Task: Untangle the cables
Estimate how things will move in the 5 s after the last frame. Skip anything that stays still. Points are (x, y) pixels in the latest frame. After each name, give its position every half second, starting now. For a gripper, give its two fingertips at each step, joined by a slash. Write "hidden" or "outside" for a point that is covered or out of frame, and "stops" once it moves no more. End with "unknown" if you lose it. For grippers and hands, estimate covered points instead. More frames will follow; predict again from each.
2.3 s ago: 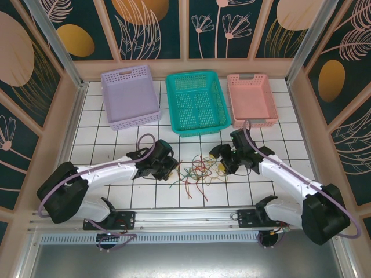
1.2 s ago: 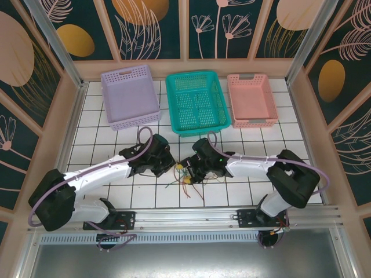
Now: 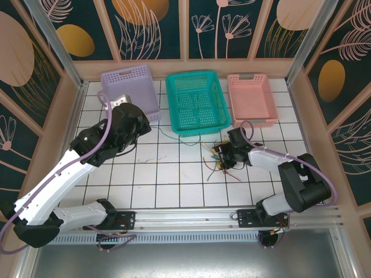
short green cable: (176, 138) (143, 107) (148, 109) (152, 111) (155, 113) (158, 114) (161, 116) (166, 118) (171, 119) (175, 121) hidden
long green cable: (218, 163) (224, 161) (237, 158) (241, 158) (247, 168) (252, 173) (251, 165) (250, 162) stops
red cable: (223, 161) (228, 155) (230, 153) (231, 152) (231, 156) (233, 158) (235, 157) stops
yellow cable: (219, 152) (224, 146) (226, 145) (227, 148) (230, 152) (232, 153) (235, 152) stops
robot's left gripper: (143, 119)/(144, 118) (127, 103)/(128, 103) (137, 106)/(138, 106) (146, 106)/(147, 106) (148, 109)/(148, 108) (149, 109)/(149, 109) (153, 110)/(153, 110) (166, 113)/(167, 112) (171, 112)/(171, 112) (170, 122)/(170, 121) (168, 124)/(168, 124)
robot's right gripper: (214, 153)/(217, 163) (222, 154)/(223, 159) (227, 152)/(227, 152) (227, 133)/(227, 134) (234, 163)/(234, 163) (242, 171)/(243, 172) (239, 135)/(248, 145) (221, 103)/(235, 111) (226, 106)/(233, 110) (239, 116)/(239, 116) (237, 117)/(238, 117)

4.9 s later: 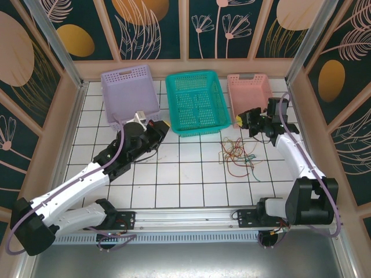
short green cable: hidden (243, 101) (236, 93) (242, 87) (231, 89) (224, 92) (241, 95) (253, 100) (249, 107) (249, 106) (251, 104)
robot's left gripper: (168, 124)/(168, 124) (172, 111)/(172, 111) (178, 109)/(178, 109) (174, 107)/(174, 107) (181, 110)/(181, 110) (185, 108)/(185, 108) (182, 110)/(186, 95) (178, 108)/(185, 97) (173, 108)/(180, 98) (173, 108)/(180, 99) (170, 113)/(177, 104)
robot's right gripper: (238, 118)/(238, 118) (248, 93)/(253, 106) (227, 105)/(233, 117) (265, 81)/(271, 98) (218, 103)/(227, 113) (212, 103)/(214, 104) (256, 90)/(257, 90) (272, 85)/(272, 85) (255, 102)/(256, 102) (250, 104)/(259, 108) (263, 87)/(272, 92)

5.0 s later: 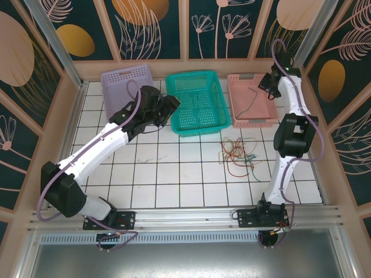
long green cable: (250, 162) (250, 162) (250, 162) (250, 162) (250, 162) (250, 162) (250, 162) (245, 162) (244, 162) (246, 159) (248, 149)
robot's left gripper: (170, 113)/(177, 104) (170, 117)/(177, 108) (172, 114)/(179, 106) (174, 114)/(181, 105) (174, 114)/(182, 106) (174, 114)/(182, 106) (172, 122)/(179, 118) (188, 135)/(194, 133) (200, 137)/(207, 135) (216, 144)/(225, 141) (230, 144)/(241, 141)
robot's right gripper: (263, 87)/(272, 92) (250, 102)/(257, 106) (257, 97)/(257, 97) (265, 86)/(265, 86) (262, 94)/(263, 94) (258, 90)/(268, 91) (254, 127)/(261, 134) (247, 150)/(251, 157) (249, 155)/(252, 165) (248, 152)/(248, 155) (251, 141)/(251, 141)

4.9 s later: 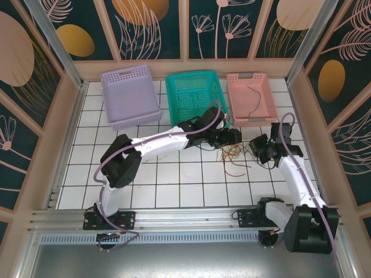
long green cable: (249, 151) (243, 145) (237, 138) (205, 138) (213, 138) (222, 138) (236, 133) (236, 108) (221, 100) (209, 105) (201, 110)
red cable: (234, 158) (234, 159) (227, 157) (195, 166) (190, 164) (186, 162) (180, 159) (178, 158) stops
yellow cable: (233, 151) (230, 152) (223, 152) (190, 161) (185, 161) (180, 161) (175, 160) stops
robot's left gripper: (230, 143)/(241, 140) (227, 145)/(238, 141) (209, 144)/(221, 141) (186, 145)/(200, 144) (172, 157)/(188, 159) (180, 158)/(182, 158) (168, 160)/(171, 160) (164, 143)/(180, 141) (177, 101)/(192, 93) (196, 108)/(208, 96) (190, 112)/(195, 101)
robot's right gripper: (251, 147)/(251, 147) (246, 140)/(246, 140) (242, 135)/(242, 135) (208, 134)/(208, 134) (199, 137)/(199, 137) (211, 137)/(211, 137) (245, 128)/(245, 128) (244, 108)/(244, 108) (229, 102)/(229, 102) (212, 110)/(212, 110) (205, 116)/(205, 116)

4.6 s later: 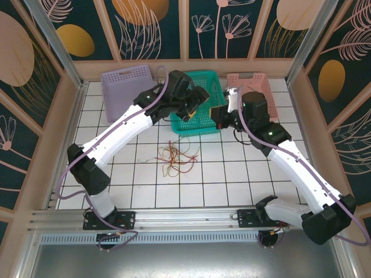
long green cable: (206, 106) (200, 111) (195, 117) (194, 123) (191, 127) (185, 122) (187, 121) (194, 112) (194, 112) (195, 111) (191, 105)
robot's left gripper: (194, 110)/(205, 98) (190, 109)/(194, 101) (183, 99)/(185, 95) (186, 120)/(189, 103) (189, 119)/(190, 109) (185, 101)/(185, 100) (188, 95)/(189, 95) (185, 98)/(186, 98) (187, 97)/(187, 96) (187, 97)/(188, 96) (184, 110)/(185, 109)
robot's right gripper: (211, 110)/(211, 110) (204, 117)/(205, 117) (205, 126)/(205, 126) (203, 126)/(203, 126) (197, 126)/(198, 126) (194, 135)/(194, 135) (188, 151)/(188, 151) (213, 103)/(220, 113) (202, 105)/(202, 120) (201, 108)/(201, 108) (193, 90)/(193, 90)

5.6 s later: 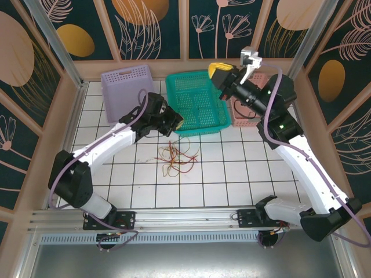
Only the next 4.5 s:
long green cable: (200, 96) (207, 94) (212, 96) (203, 120) (201, 120) (202, 124) (209, 119) (220, 109) (254, 87) (266, 79)
robot's left gripper: (182, 122)/(182, 121) (179, 117)/(179, 117) (172, 93)/(173, 92) (169, 78)/(170, 78) (193, 74)/(194, 74) (199, 79)/(200, 79) (200, 77)/(201, 77) (183, 73)/(198, 69) (173, 80)/(181, 75) (181, 96)/(186, 92)
robot's right gripper: (211, 66)/(211, 65) (236, 56)/(237, 56) (256, 78)/(262, 85) (274, 64)/(288, 70) (203, 109)/(210, 109) (201, 115)/(207, 114) (203, 108)/(205, 108) (223, 98)/(223, 98) (262, 83)/(262, 83) (276, 76)/(277, 76)

